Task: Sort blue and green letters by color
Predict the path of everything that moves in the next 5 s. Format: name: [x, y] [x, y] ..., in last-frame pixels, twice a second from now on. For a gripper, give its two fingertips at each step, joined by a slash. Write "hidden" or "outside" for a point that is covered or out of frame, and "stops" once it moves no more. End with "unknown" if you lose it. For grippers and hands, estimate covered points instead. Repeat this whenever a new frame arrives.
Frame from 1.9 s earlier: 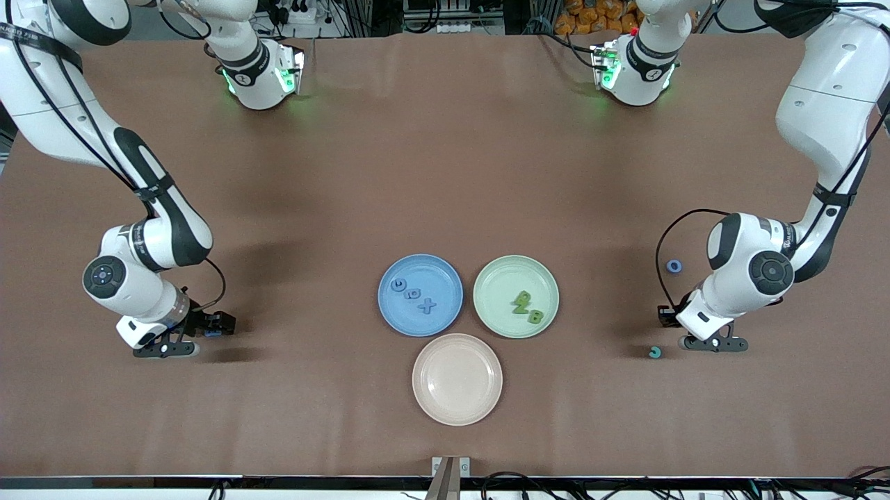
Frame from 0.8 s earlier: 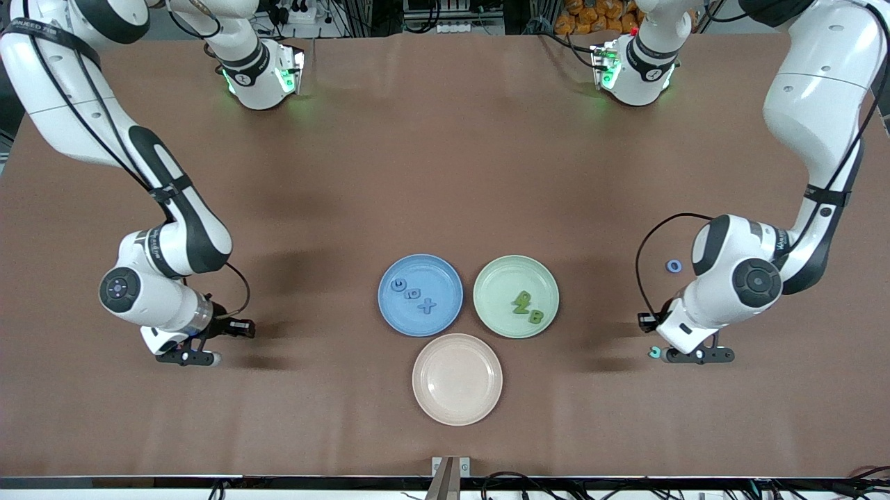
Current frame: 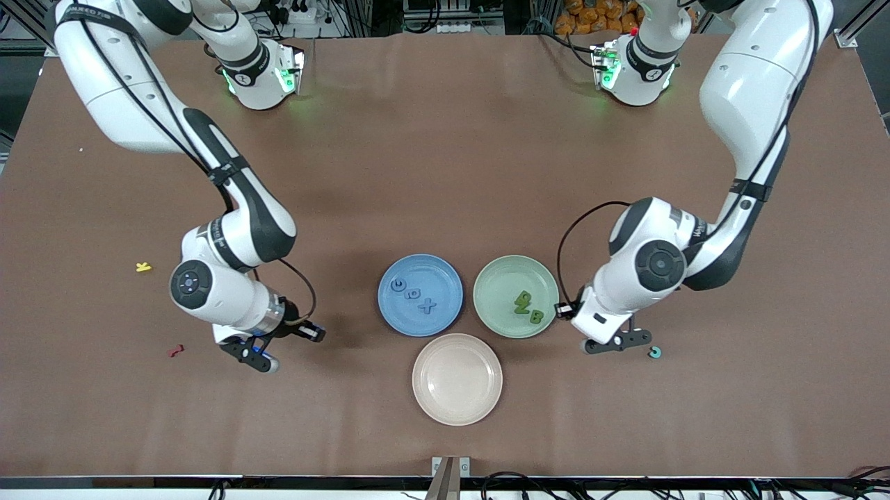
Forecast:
robot's left gripper: [567, 316]/[578, 314] [537, 304]/[548, 302] [523, 302]/[552, 296] [529, 309]/[567, 300] [588, 329]/[627, 322] [662, 338]/[702, 336] [709, 338]/[750, 335] [729, 339]/[771, 334] [745, 323]/[792, 318] [732, 291]/[781, 285] [724, 249]/[776, 244]
robot's right gripper: [309, 329]/[322, 335] [365, 312]/[376, 322] [404, 289]/[416, 302] [400, 279]/[425, 305] [331, 313]/[360, 335] [280, 314]/[316, 327] [243, 283]/[285, 288] [204, 246]/[252, 248] [159, 220]/[213, 219] [129, 186]/[186, 184] [133, 175]/[189, 172]

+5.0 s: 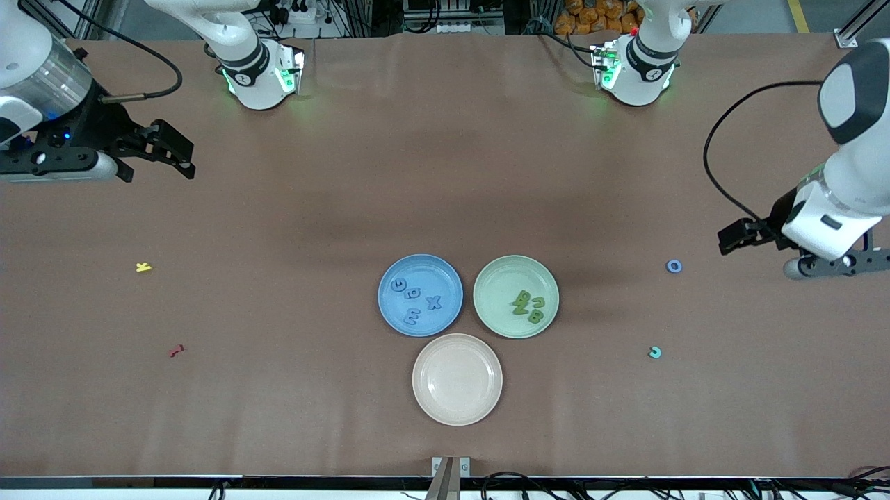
robot's left gripper: [723, 252]/[774, 247] [737, 215]/[791, 210] [741, 186]/[798, 182] [735, 178]/[792, 176] [736, 182]/[792, 179] [736, 181]/[793, 179] [735, 181]/[792, 180] [725, 180]/[783, 181] [722, 180]/[780, 182] [720, 182]/[778, 184] [713, 182]/[772, 185]
robot's right gripper: [134, 177]/[190, 174] [114, 173]/[170, 172] [104, 170]/[161, 170] [96, 173]/[153, 172] stops

